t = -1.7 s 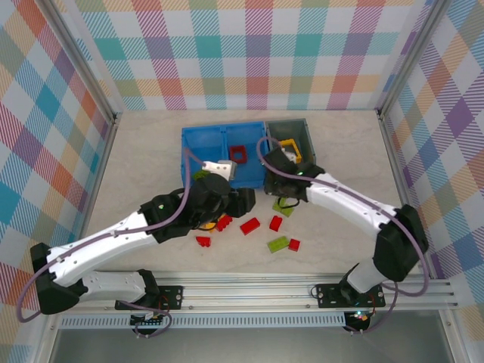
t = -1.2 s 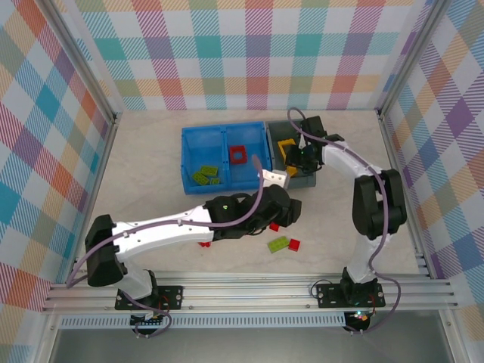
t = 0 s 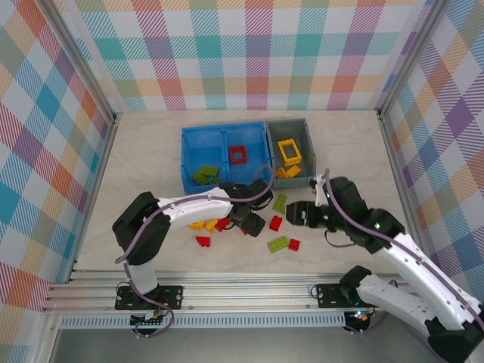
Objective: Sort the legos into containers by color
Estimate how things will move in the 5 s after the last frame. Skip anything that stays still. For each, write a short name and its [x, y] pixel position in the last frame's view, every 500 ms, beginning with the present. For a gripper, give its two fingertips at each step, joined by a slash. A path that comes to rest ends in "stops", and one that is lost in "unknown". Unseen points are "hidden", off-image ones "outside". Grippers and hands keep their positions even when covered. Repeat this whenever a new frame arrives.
flat long red brick: [250, 225] hidden hidden hidden hidden [253, 173] [253, 173] [253, 173] [253, 173] hidden hidden
robot's left gripper: [238, 216]/[254, 228] [244, 224]/[250, 229] [243, 174]/[251, 175] [247, 165]/[254, 166] [243, 169]/[256, 169] [224, 162]/[236, 160] [152, 206]/[162, 201] [133, 208]/[144, 202] [128, 208]/[139, 202] [142, 205]/[154, 200] [213, 186]/[224, 184]
robot's right gripper: [287, 210]/[302, 210] [295, 221]/[310, 223] [289, 211]/[304, 212] [276, 195]/[291, 195] [277, 195]/[292, 195] [259, 207]/[275, 204] [204, 224]/[219, 219] [187, 231]/[199, 215] [196, 228]/[202, 214] [197, 217]/[203, 207] [279, 156]/[290, 154]

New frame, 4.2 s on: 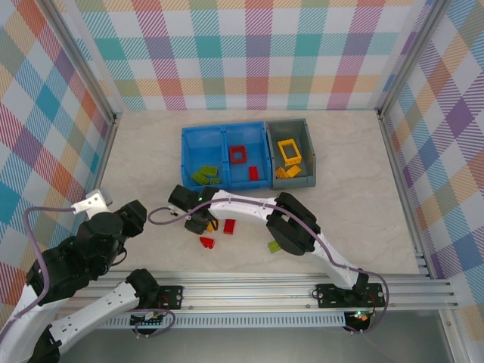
robot's left gripper: [129, 208]/[140, 202] [167, 196]/[178, 192] [237, 189]/[248, 188] [267, 194]/[278, 195] [266, 195]/[277, 196] [242, 200]/[254, 201] [218, 210]/[231, 211] [253, 234]/[267, 243] [250, 222]/[267, 231] [271, 221]/[288, 233] [269, 237]/[281, 250]
robot's right gripper: [196, 226]/[201, 216] [223, 178]/[233, 170] [283, 159]/[294, 158] [280, 153]/[290, 153] [277, 154]/[290, 154] [288, 129]/[302, 128] [271, 209]/[287, 205] [306, 221]/[325, 221] [305, 218]/[325, 218] [312, 215]/[333, 216] [317, 214]/[339, 215]

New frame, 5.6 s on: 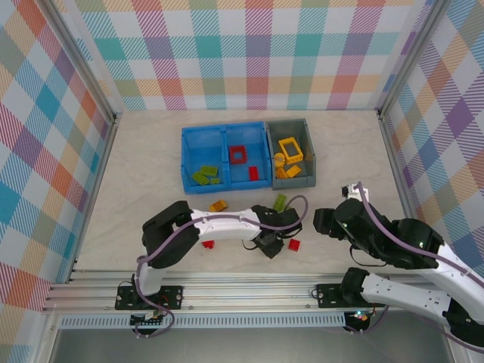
long green brick: hidden [231, 181] hidden [209, 158] stops
robot's left gripper: [266, 243]/[272, 249] [222, 194]/[230, 196] [202, 157]/[210, 158] [203, 156]/[213, 156] [199, 149]/[211, 148] [182, 174]/[197, 171] [173, 205]/[187, 200] [161, 206]/[175, 200] [146, 208]/[160, 202] [150, 208]/[163, 202] [184, 201]/[196, 196]
robot's right gripper: [318, 213]/[339, 215] [280, 211]/[301, 206] [232, 202]/[250, 194] [232, 202]/[250, 193] [239, 202]/[257, 194] [236, 219]/[254, 211] [220, 227]/[238, 222] [207, 249]/[223, 239] [204, 248]/[215, 236] [208, 246]/[212, 241] [244, 179]/[250, 177]

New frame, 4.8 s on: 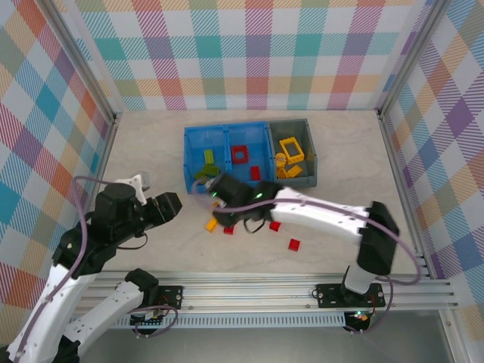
robot's left gripper: [167, 204]/[180, 198] [203, 202]/[215, 197] [213, 203]/[225, 200] [212, 203]/[225, 199] [211, 208]/[224, 205] [209, 218]/[223, 217] [247, 210]/[262, 213] [282, 205]/[297, 211] [287, 208]/[297, 213] [290, 213]/[304, 221] [291, 215]/[304, 222]
robot's right gripper: [220, 215]/[225, 211] [242, 167]/[248, 166] [243, 164]/[252, 163] [245, 156]/[259, 155] [258, 172]/[275, 170] [280, 209]/[298, 209] [297, 211]/[315, 213] [320, 206]/[339, 209] [324, 206]/[342, 210] stops

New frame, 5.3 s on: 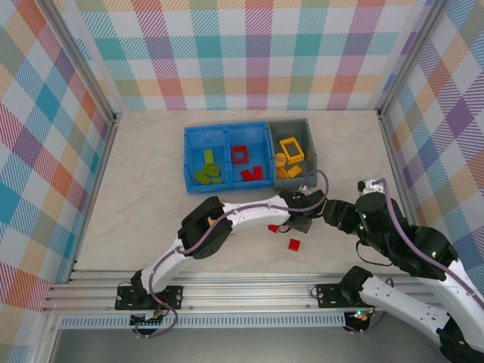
robot's left gripper: [293, 217]/[300, 220] [233, 167]/[242, 167] [200, 157]/[207, 156] [194, 160]/[208, 158] [197, 152]/[212, 148] [148, 204]/[163, 200] [139, 219]/[154, 215] [146, 217]/[161, 214] [197, 201]/[210, 199] [250, 202]/[265, 204] [251, 200]/[266, 201]
robot's right gripper: [326, 204]/[345, 208] [285, 208]/[303, 206] [222, 206]/[238, 199] [228, 205]/[244, 198] [241, 216]/[258, 211] [203, 217]/[221, 216] [202, 225]/[216, 228] [208, 225]/[213, 226] [265, 178]/[270, 180] [293, 169]/[298, 169] [296, 165]/[307, 163]

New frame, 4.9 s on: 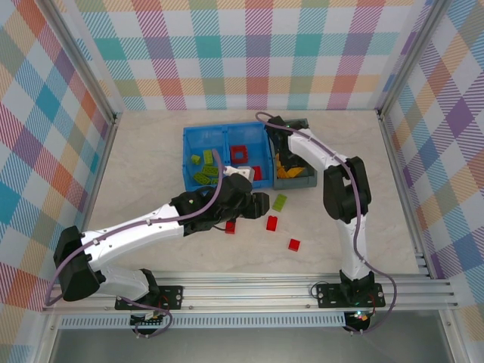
short red brick: [271, 223] [271, 223] hidden hidden hidden hidden [257, 160] stops
robot's left gripper: [251, 200]/[266, 201] [254, 205]/[272, 207] [264, 219]/[284, 223] [266, 224]/[274, 226] [251, 179]/[259, 179] [250, 151]/[257, 150] [245, 153]/[259, 151] [234, 147]/[250, 145] [163, 202]/[179, 196] [147, 208]/[164, 202] [149, 209]/[166, 203]
robot's right gripper: [297, 164]/[304, 163] [288, 155]/[303, 153] [301, 181]/[322, 183] [302, 199]/[321, 201] [279, 202]/[294, 198] [245, 195]/[262, 187] [247, 191]/[264, 185] [256, 194]/[274, 190] [211, 211]/[230, 200] [204, 212]/[216, 195] [205, 216]/[215, 199]

